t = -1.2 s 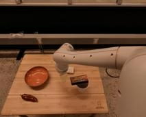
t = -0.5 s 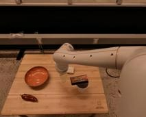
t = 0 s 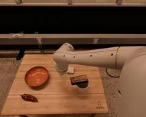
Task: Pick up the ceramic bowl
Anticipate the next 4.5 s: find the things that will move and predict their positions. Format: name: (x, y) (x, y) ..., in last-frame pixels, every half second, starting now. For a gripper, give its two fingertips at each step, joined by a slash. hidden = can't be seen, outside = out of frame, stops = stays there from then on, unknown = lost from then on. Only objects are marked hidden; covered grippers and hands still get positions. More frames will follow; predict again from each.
robot's right gripper: (63, 83)/(54, 69) (63, 83)/(54, 70) (63, 83)/(54, 70) (62, 82)/(53, 70) (52, 80)/(41, 70) (48, 83)/(35, 75) (47, 86)/(34, 78) (48, 87)/(35, 80) (47, 86)/(37, 79) (44, 84)/(40, 81)

